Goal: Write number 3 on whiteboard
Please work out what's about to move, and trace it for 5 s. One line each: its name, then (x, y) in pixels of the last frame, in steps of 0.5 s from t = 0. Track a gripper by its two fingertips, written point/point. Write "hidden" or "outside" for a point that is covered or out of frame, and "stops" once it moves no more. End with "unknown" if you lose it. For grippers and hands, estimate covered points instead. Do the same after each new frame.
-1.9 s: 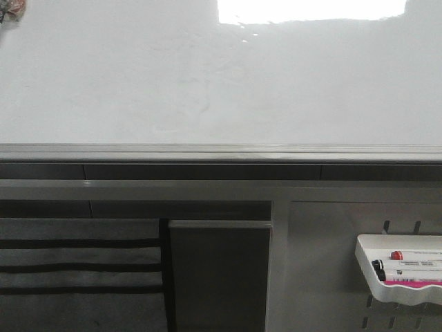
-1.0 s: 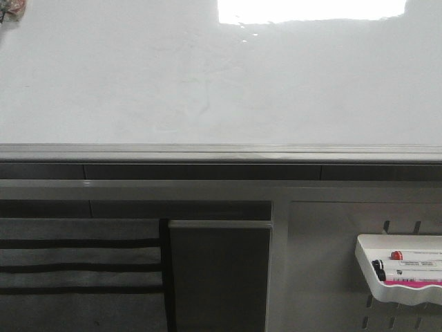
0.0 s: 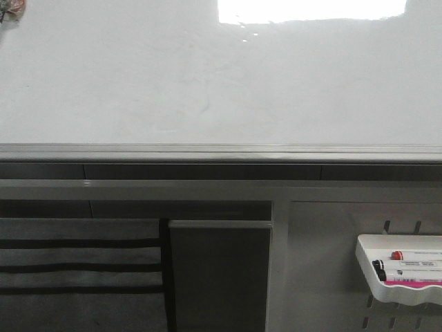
black whiteboard marker with taped red magnet: (7, 3) (7, 3) (7, 3) (7, 3) (7, 3) (7, 3) (7, 3) (7, 4) hidden (46, 26) (71, 23)
left gripper: outside outside outside outside outside outside (21, 31)/(10, 5) (13, 31)/(5, 9) outside (29, 71)/(29, 43) (54, 68)/(58, 39)

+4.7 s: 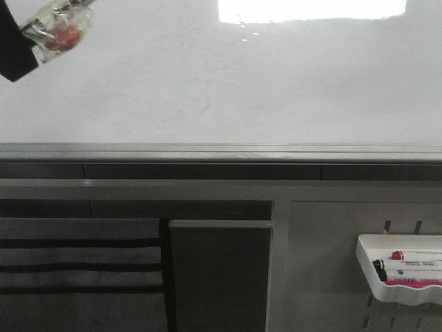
black whiteboard marker with taped red magnet: (46, 26) (88, 21) (131, 16) (166, 12) (167, 10) (168, 8) (169, 8) (283, 1) (434, 54) (350, 16) (268, 6)
left gripper: (29, 71)/(29, 43) (70, 67)/(77, 37) (111, 63)/(125, 31) (144, 59)/(163, 26) (146, 56)/(165, 23) (148, 53)/(166, 21) (148, 53)/(168, 21) outside outside outside outside

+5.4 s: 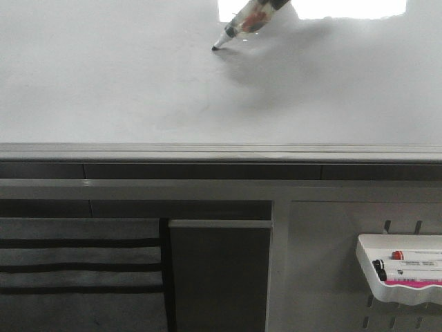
black whiteboard marker with taped red magnet: (252, 16) (249, 43) (239, 42) (223, 22) (207, 1) (217, 1) (231, 1) (208, 0) (150, 2) (92, 3) (26, 24)
left gripper: outside outside outside outside (22, 39)/(43, 10) (196, 47)/(211, 16) (247, 46)/(259, 17) (219, 41)/(224, 12) (154, 43)/(150, 13) (89, 44)/(76, 14) (27, 68)/(23, 38)
right gripper: (261, 1)/(276, 7) (257, 26)/(273, 33) outside outside outside outside outside outside outside outside outside

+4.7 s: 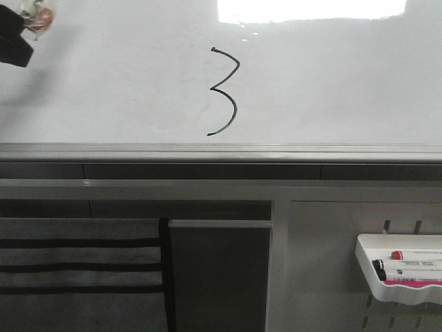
black whiteboard marker with taped red magnet: (28, 17) (25, 30) (23, 43) (22, 54) stops
left gripper: (30, 58)/(21, 25) (25, 75)/(25, 46) (24, 92)/(30, 66) (37, 104)/(33, 73) outside outside outside outside outside outside outside

